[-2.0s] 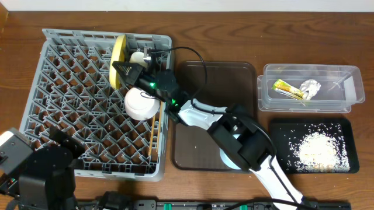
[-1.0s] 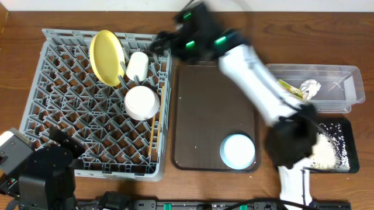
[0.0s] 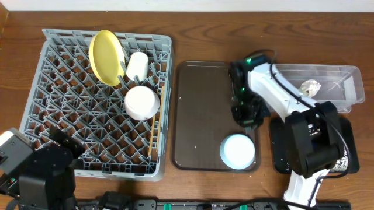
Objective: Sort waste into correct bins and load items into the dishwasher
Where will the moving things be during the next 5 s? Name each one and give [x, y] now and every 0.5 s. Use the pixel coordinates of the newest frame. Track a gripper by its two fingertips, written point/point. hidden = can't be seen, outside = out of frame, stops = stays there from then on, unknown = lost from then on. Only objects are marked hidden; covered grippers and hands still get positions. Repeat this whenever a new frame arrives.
light blue bowl: [237, 152] [225, 151] [216, 151] [216, 151] [216, 151] [216, 151] [214, 151] [214, 151] [221, 169] [224, 186] [222, 187]
left gripper: [51, 130]/[79, 154] [51, 130]/[79, 154] [56, 127]/[83, 151] [87, 116]/[108, 141] [143, 120]/[151, 145] [178, 129]/[180, 154] [194, 135]/[194, 158] [200, 135]/[200, 157] [206, 132]/[206, 153] [203, 133]/[203, 154] [191, 145]/[191, 167]
right gripper: [240, 126]/[255, 126] [240, 141]/[255, 140] [233, 139]/[249, 137] [238, 134]/[251, 132] [242, 132]/[253, 128] [239, 137]/[251, 131] [233, 142]/[245, 136] [230, 143]/[241, 138] [228, 144]/[240, 139] [227, 144]/[240, 139] [240, 150]/[251, 143]

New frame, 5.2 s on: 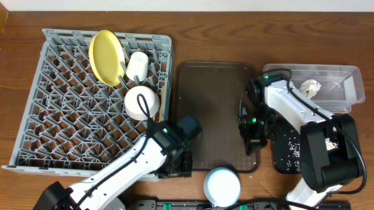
light blue bowl: [222, 187] [222, 187] [222, 187] [222, 187] [222, 187] [222, 187] [224, 190] [224, 191] [224, 191] [221, 176] [216, 150]
left gripper: [187, 152]/[187, 174] [191, 164]/[191, 185] [189, 168]/[189, 188] [193, 168]/[193, 188] [196, 168]/[196, 187] [199, 168]/[199, 187] [202, 167]/[202, 185] [203, 167]/[203, 185] [203, 167]/[203, 185] [202, 165]/[202, 183] [201, 161]/[201, 180]
right gripper: [248, 154]/[257, 146] [255, 172]/[258, 162] [255, 191]/[256, 180] [251, 188]/[251, 174] [247, 184]/[247, 168] [243, 181]/[243, 162] [243, 181]/[242, 161] [230, 183]/[237, 167] [222, 187]/[232, 174] [220, 183]/[230, 172] [218, 176]/[229, 168]

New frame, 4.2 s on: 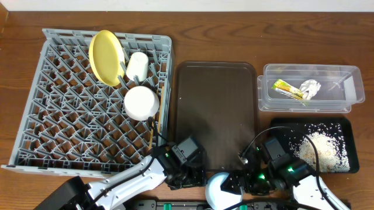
light blue bowl: [224, 191] [219, 166] [214, 140] [202, 120] [191, 101] [194, 84] [207, 87] [197, 93] [199, 93] [206, 93] [219, 95]
left gripper: [203, 167]/[203, 185] [201, 163]/[201, 182] [200, 160]/[200, 179] [181, 142]/[183, 167] [96, 117]/[110, 142] [22, 144]/[58, 127] stops
right gripper: [221, 188]/[231, 175] [219, 180]/[230, 171] [217, 173]/[228, 166] [218, 146]/[228, 146] [209, 107]/[217, 116] [184, 100]/[185, 119] [194, 99]/[191, 115] [198, 100]/[202, 107] [198, 101]/[202, 109] [201, 102]/[203, 111] [206, 101]/[206, 111]

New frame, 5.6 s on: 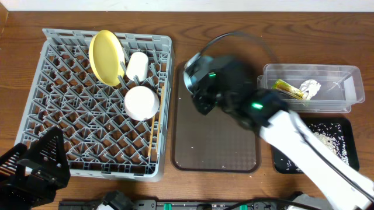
light blue bowl: [203, 75] [135, 65] [116, 96] [100, 130] [103, 143] [102, 148] [100, 151] [99, 152] [99, 151] [98, 150] [99, 147]
right gripper: [195, 89]/[199, 94] [137, 77]/[141, 80] [117, 102]/[121, 104] [100, 129]/[104, 130] [102, 129]/[107, 130] [122, 112]/[129, 115] [149, 90]/[157, 96] [121, 125]/[129, 131] [102, 154]/[108, 161] [105, 160]/[109, 169] [106, 160]/[109, 167]

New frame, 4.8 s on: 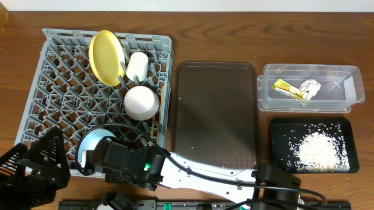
light blue bowl: [98, 149] [101, 143] [104, 138] [106, 78] [82, 120] [92, 135] [106, 133] [116, 131] stops
right gripper: [106, 160]/[109, 169] [107, 158]/[109, 165] [108, 155]/[110, 160] [109, 94]/[113, 95] [85, 122]/[88, 123] [94, 135]/[97, 136] [111, 124]/[116, 126] [124, 106]/[131, 109] [167, 64]/[171, 72] [221, 30]/[213, 45] [329, 26]/[335, 42]

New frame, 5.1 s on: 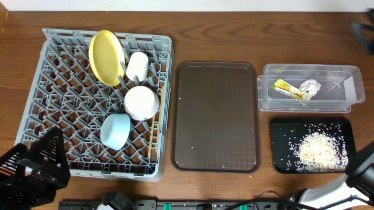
right gripper: [353, 26]/[363, 42] outside outside outside outside outside [333, 97]/[340, 70] [333, 98]/[340, 70] [337, 117]/[346, 86] [338, 162]/[357, 121] [307, 139]/[336, 116]

